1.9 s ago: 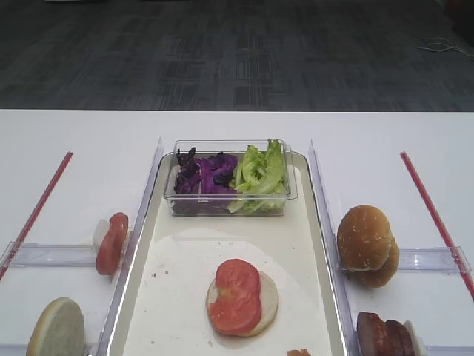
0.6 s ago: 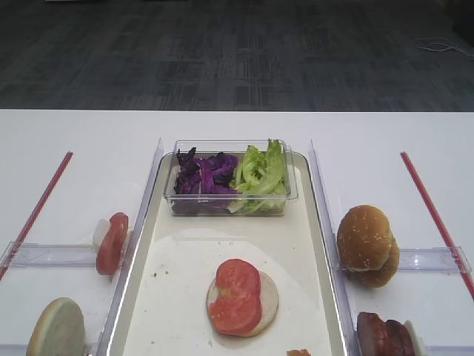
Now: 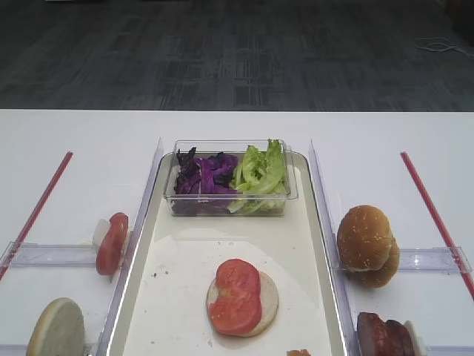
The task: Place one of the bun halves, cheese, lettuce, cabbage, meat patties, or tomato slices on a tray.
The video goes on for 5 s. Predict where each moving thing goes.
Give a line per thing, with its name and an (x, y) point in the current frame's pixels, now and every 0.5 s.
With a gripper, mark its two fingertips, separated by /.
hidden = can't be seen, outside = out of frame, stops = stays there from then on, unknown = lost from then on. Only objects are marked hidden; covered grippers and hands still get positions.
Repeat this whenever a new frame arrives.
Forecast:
robot's right gripper: outside outside outside outside outside outside (424, 302)/outside (332, 329)/(412, 332) (320, 317)/(398, 322) (325, 308)/(402, 313) (316, 311)/(391, 315)

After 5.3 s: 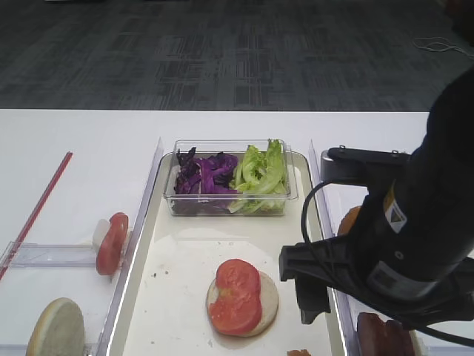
round pink meat slice: (372, 338) (372, 338) (372, 338) (372, 338) (372, 338) (372, 338) hidden (366, 339) (351, 329) (335, 319) (310, 304)
robot's right gripper: (314, 315)/(387, 319) (309, 325)/(381, 327) (301, 323)/(365, 327) (316, 325)/(367, 326) (316, 330)/(366, 330) (324, 341)/(362, 340) (348, 349)/(361, 348) (352, 339)/(365, 339) (358, 329)/(372, 330) (351, 319)/(364, 320) (303, 291)/(315, 293)

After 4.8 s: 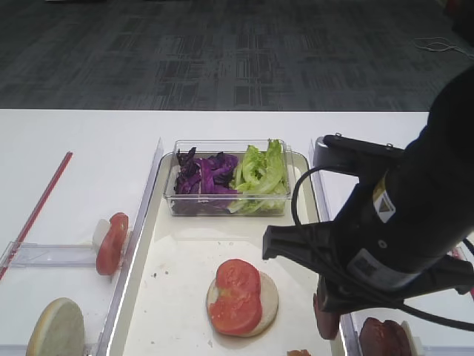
round pink meat slice: (326, 313) (286, 294) (247, 307) (227, 289) (205, 271) (215, 277) (231, 279) (232, 290) stops
robot's right gripper: (320, 302)/(332, 304) (284, 284)/(296, 287) (246, 304)/(257, 306) (222, 270)/(231, 273) (209, 260)/(216, 264) (228, 265)/(233, 269) (241, 269)/(247, 273) (232, 290)/(237, 294) (235, 287)/(240, 291) (235, 285)/(242, 291) (230, 279)/(245, 292)

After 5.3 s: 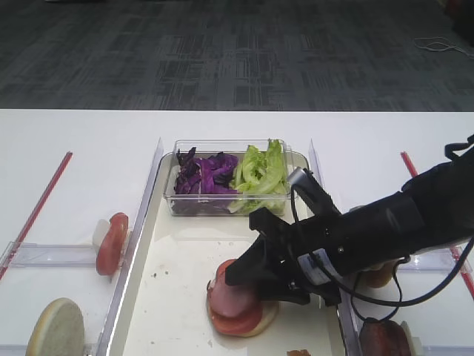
robot's right gripper: (230, 277)/(246, 290) (237, 273)/(253, 285) (244, 268)/(262, 279) (253, 262)/(273, 273) (282, 237)/(306, 245) (331, 194)/(358, 196) (353, 192)/(380, 192) (447, 165)/outside outside outside outside

